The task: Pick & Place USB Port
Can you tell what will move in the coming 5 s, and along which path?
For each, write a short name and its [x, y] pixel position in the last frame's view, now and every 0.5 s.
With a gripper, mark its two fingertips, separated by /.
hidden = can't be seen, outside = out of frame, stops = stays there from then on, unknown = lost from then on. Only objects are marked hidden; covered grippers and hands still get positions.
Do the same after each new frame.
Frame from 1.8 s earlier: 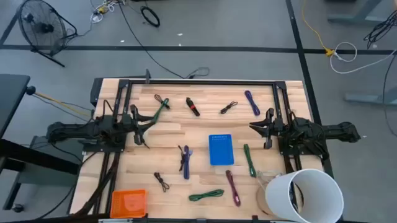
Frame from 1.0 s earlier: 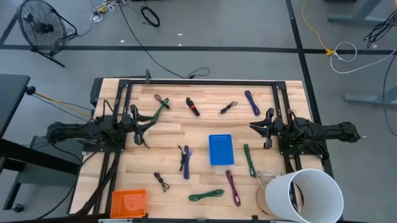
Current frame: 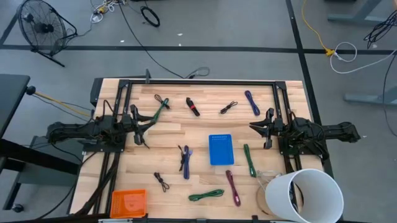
robot's right gripper: [249, 126]/[250, 124] [249, 126]/[250, 124] [250, 125]/[250, 123] [250, 131]/[249, 129] [250, 134]/[250, 132] [258, 115]/[258, 114] [256, 97]/[257, 96] [254, 99]/[256, 98] [253, 104]/[256, 102] [251, 108]/[258, 104] [248, 109]/[256, 106]

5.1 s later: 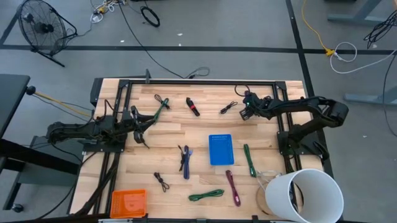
dark blue coiled cable: [252, 103] [248, 103] [234, 109] [221, 133] [215, 145] [217, 142] [218, 142] [216, 144] [216, 146] stops
robot's right gripper: [249, 110]/[255, 106] [250, 108]/[250, 108] [235, 117]/[236, 116] [223, 152]/[224, 151] [219, 150]/[219, 150] [221, 145]/[222, 144] [222, 148]/[222, 148] [220, 150]/[220, 149] [219, 152]/[221, 150] [217, 148]/[221, 143] [221, 124]/[225, 120]

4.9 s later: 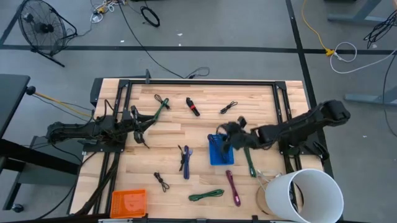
black coiled cable: [229, 107] [229, 107] hidden hidden hidden hidden hidden hidden [216, 115] [205, 127] [194, 139]
robot's left gripper: [155, 117]/[156, 121] [155, 117]/[156, 121] [155, 117]/[156, 121] [155, 117]/[156, 121] [155, 117]/[156, 121] [155, 117]/[156, 121] [155, 117]/[156, 121] [155, 117]/[156, 121] [154, 116]/[155, 120] [154, 124]/[154, 128] [169, 126]/[168, 132]
robot's right gripper: [218, 131]/[222, 126] [228, 108]/[233, 104] [223, 106]/[230, 101] [221, 113]/[225, 106] [222, 113]/[225, 106] [222, 115]/[224, 108] [222, 113]/[225, 108] [222, 112]/[223, 112] [215, 114]/[215, 114] [207, 129]/[207, 129] [194, 140]/[194, 140]

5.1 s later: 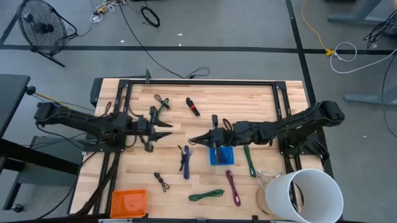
black coiled cable: [192, 141] [193, 141] [193, 141] [193, 141] [193, 142] [193, 144] [169, 157] [145, 176] [132, 194] [132, 200] [135, 203]
robot's left gripper: [174, 127]/[173, 133] [193, 128]/[192, 139] [195, 130]/[193, 141] [199, 133]/[197, 144] [200, 138]/[199, 143] [199, 143]/[199, 144] [171, 155]/[170, 156] [136, 183]/[136, 184] [129, 197]/[129, 198] [130, 199]/[130, 202] [133, 200]/[133, 204]
robot's right gripper: [193, 142]/[193, 142] [194, 143]/[194, 142] [195, 140]/[195, 140] [195, 140]/[195, 140] [195, 140]/[195, 140] [195, 141]/[195, 136] [199, 134]/[201, 125] [199, 129]/[202, 121] [200, 125]/[202, 117] [200, 123]/[203, 115] [200, 121]/[203, 114]

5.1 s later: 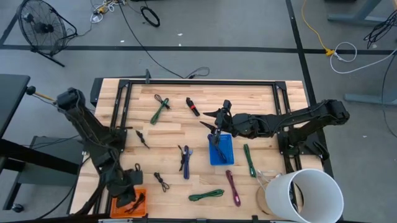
black coiled cable: [161, 182] [161, 182] [161, 182] [161, 182] [160, 180] [145, 191] [135, 199] [129, 203] [131, 204] stops
robot's left gripper: [136, 198]/[135, 202] [156, 180]/[154, 184] [162, 177]/[158, 184] [163, 176]/[159, 182] [159, 179]/[159, 180] [141, 196]/[141, 197] [126, 198]/[127, 199] [125, 200]/[126, 204] [125, 200]/[126, 204] [137, 179]/[138, 184] [136, 144]/[137, 147]

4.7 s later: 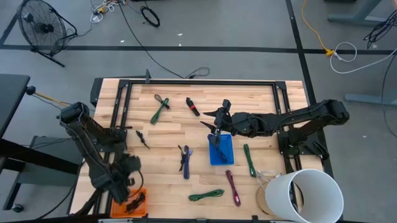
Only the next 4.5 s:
robot's left gripper: [133, 157]/[134, 160] [137, 139]/[137, 142] [144, 139]/[143, 142] [144, 143]/[143, 146] [145, 143]/[144, 146] [149, 146]/[148, 149] [150, 149]/[149, 150] [159, 149]/[159, 149] [151, 170]/[151, 170] [138, 199]/[138, 199]

